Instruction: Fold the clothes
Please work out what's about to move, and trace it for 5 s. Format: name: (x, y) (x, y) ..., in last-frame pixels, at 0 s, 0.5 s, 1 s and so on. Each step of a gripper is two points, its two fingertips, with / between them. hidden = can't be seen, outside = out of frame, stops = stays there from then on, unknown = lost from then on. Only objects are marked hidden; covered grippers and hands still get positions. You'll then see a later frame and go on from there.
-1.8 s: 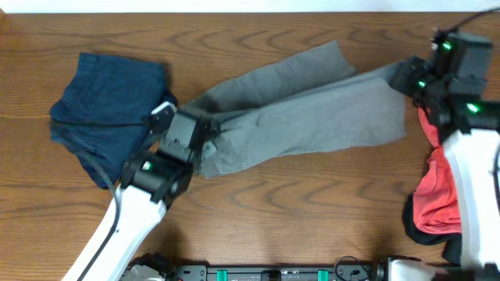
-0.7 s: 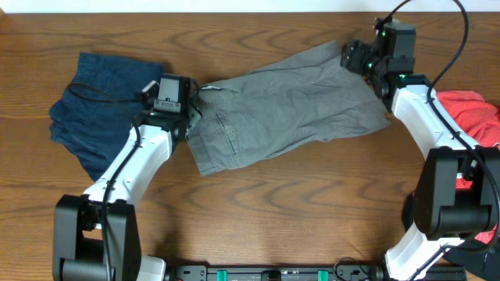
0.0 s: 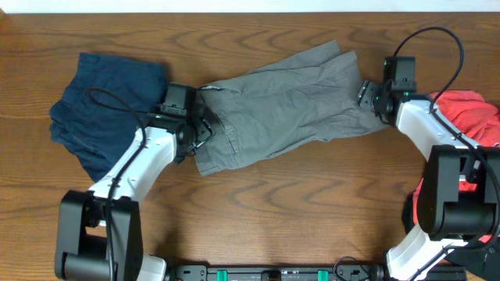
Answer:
gray shorts: (287, 109) (283, 114) (293, 150) (299, 152) (301, 153) (303, 146) (304, 142) (304, 142) (304, 142) (300, 148) (282, 150)
robot's left gripper: (185, 148)/(207, 131) (201, 160)/(214, 152) (197, 190)/(205, 187) (181, 174)/(215, 162) (180, 174)/(214, 162) (180, 174)/(214, 162) (180, 174)/(214, 162) (183, 167)/(217, 154) (197, 174)/(229, 161) (216, 176)/(217, 175) (191, 160)/(192, 160)
robot's right gripper: (362, 94)/(387, 104) (371, 126)/(372, 126) (385, 170)/(385, 170) (381, 133)/(402, 145) (357, 121)/(372, 130) (362, 93)/(362, 93) (360, 82)/(369, 89) (346, 140)/(348, 141) (351, 143)/(355, 145) (352, 145)/(355, 146) (324, 134)/(324, 134)

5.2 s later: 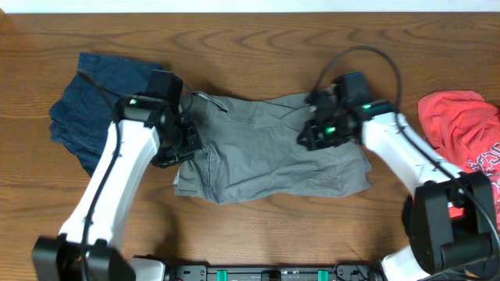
gray shorts: (272, 148) (265, 149) (259, 150) (258, 150) (263, 150) (276, 149) (281, 151) (281, 155) (281, 155) (280, 156) (283, 151)
robot's left gripper: (188, 156)/(189, 155) (188, 152)/(189, 152) (207, 132)/(208, 131) (209, 131)/(210, 131) (227, 134)/(228, 134) (271, 135)/(272, 134) (298, 141)/(302, 140) (266, 126)/(284, 122) (229, 93)/(246, 89) (224, 133)/(241, 129) (219, 180)/(230, 177)
robot's right gripper: (298, 140)/(298, 140) (252, 159)/(252, 159) (221, 177)/(221, 177) (279, 135)/(282, 135) (314, 161)/(315, 161) (314, 162)/(315, 162) (314, 162)/(314, 162) (339, 162)/(339, 162) (312, 148)/(316, 148) (300, 190)/(308, 189) (325, 131)/(341, 131)

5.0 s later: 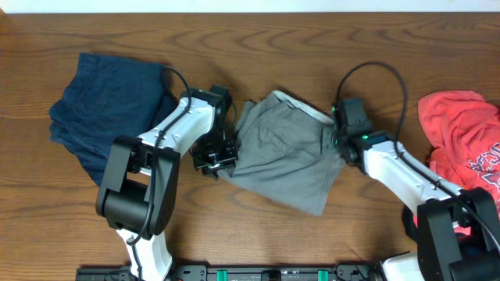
gray shorts: (283, 151) (283, 151) (283, 151) (282, 151) (259, 131) (220, 97) (148, 72) (118, 76) (119, 87) stops
robot's left gripper: (219, 180)/(230, 177) (221, 127)/(254, 123) (239, 118)/(269, 127) (250, 114)/(276, 124) (260, 122)/(261, 122) (207, 70)/(208, 70) (109, 51)/(110, 51) (58, 76)/(61, 73) (50, 108)/(63, 94) (59, 79)/(65, 72) (76, 69)/(82, 63)
robot's right gripper: (325, 131)/(341, 131) (322, 135)/(340, 136) (322, 137)/(340, 137) (322, 139)/(340, 139) (325, 143)/(343, 144) (349, 135)/(368, 137) (349, 140)/(369, 142) (349, 140)/(369, 142) (349, 141)/(369, 144) stops

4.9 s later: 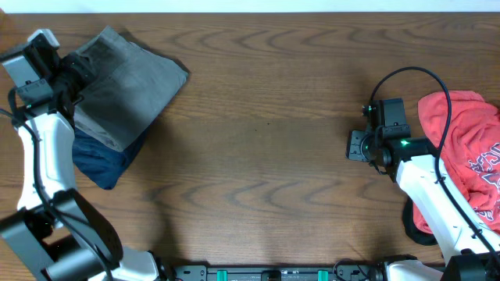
gray shorts: (120, 87) (116, 88) (107, 90) stops
robot's left gripper: (81, 64)/(87, 59) (68, 102)/(73, 95) (60, 99)/(72, 80) (136, 85)/(164, 68) (172, 169)/(210, 164) (162, 166)/(202, 162) (138, 181)/(180, 174) stops
robot's right gripper: (349, 143)/(370, 146) (350, 147)/(370, 149) (347, 147)/(373, 150) (339, 142)/(370, 147) (332, 165)/(368, 172) (339, 160)/(376, 169) (362, 162)/(401, 172) (363, 163)/(403, 174) (367, 164)/(407, 175) (365, 157)/(408, 157) (352, 160)/(395, 153)

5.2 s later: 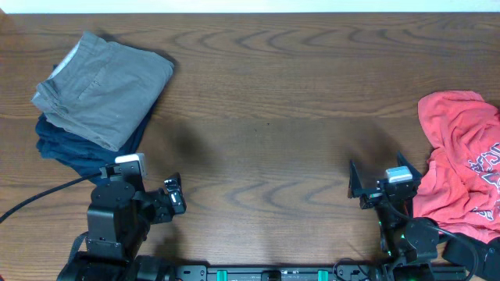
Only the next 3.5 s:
robot's left gripper: (135, 182)/(177, 175) (135, 182)/(177, 175) (134, 188)/(176, 179) (136, 185)/(174, 175) (135, 162)/(172, 155) stops

